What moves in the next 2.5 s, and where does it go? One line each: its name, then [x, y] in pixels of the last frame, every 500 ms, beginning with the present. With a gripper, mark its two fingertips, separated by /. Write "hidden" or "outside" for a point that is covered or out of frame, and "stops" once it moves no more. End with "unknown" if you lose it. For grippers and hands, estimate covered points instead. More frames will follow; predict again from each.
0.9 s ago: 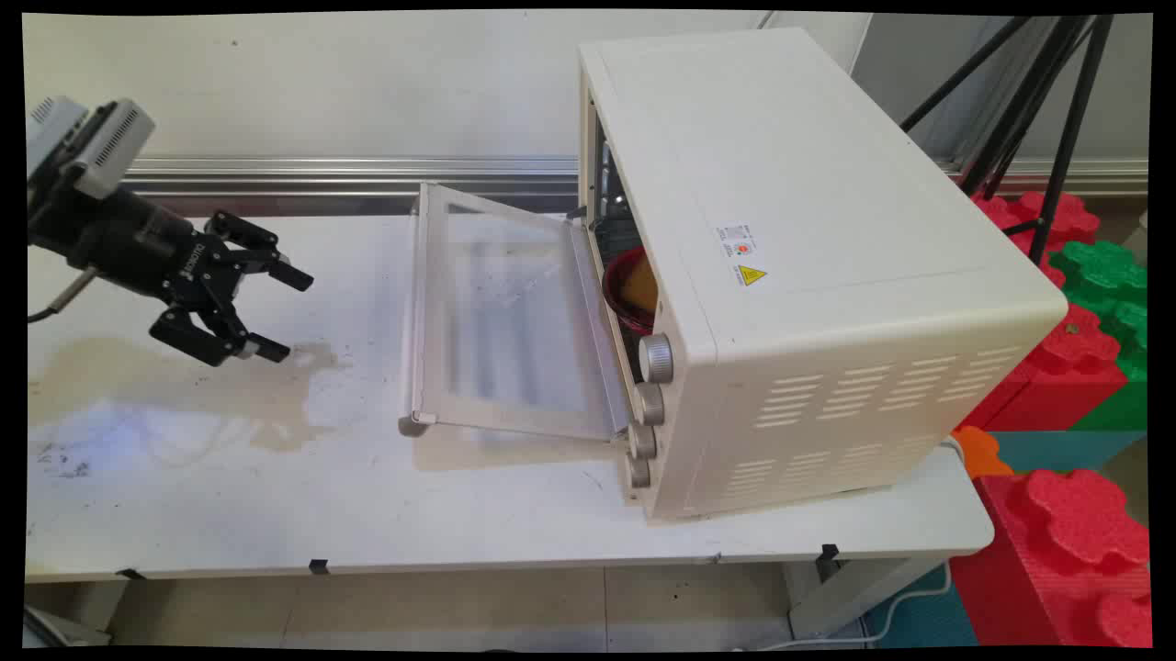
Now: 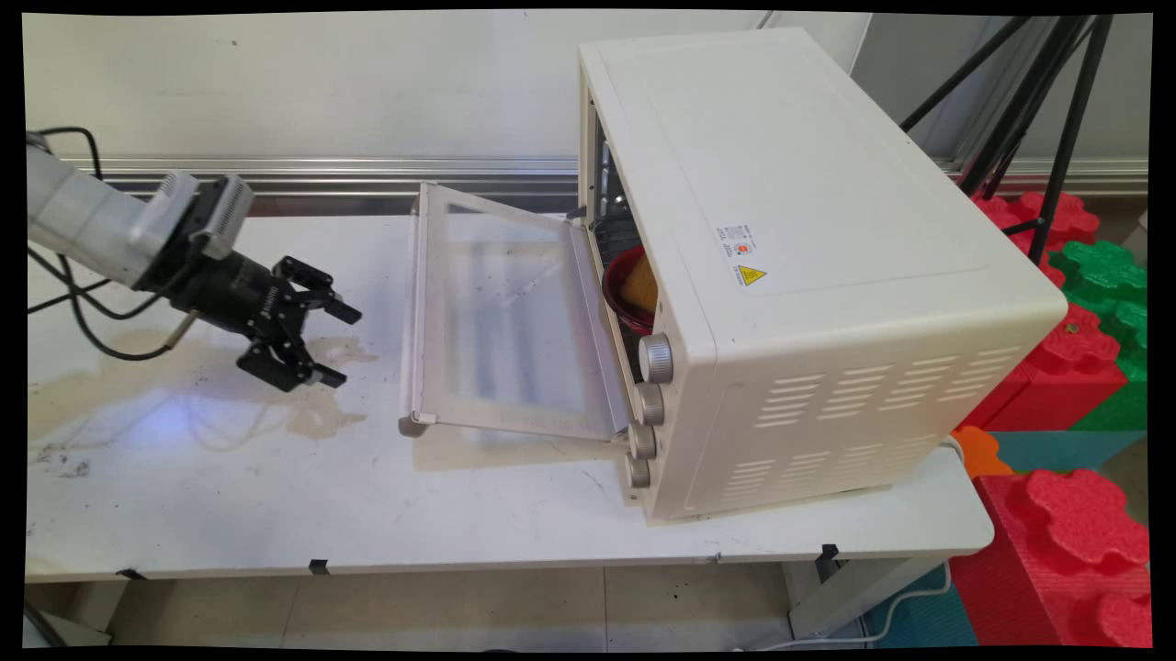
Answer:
glass oven door: [509, 314] [509, 314] [509, 314] [511, 308] [518, 293] [533, 274]
black robot gripper: [358, 318]/[344, 382] [389, 338]/[382, 370] [412, 347]/[410, 354] [429, 332]/[427, 339] [439, 297]/[438, 305] [454, 257]/[452, 264]

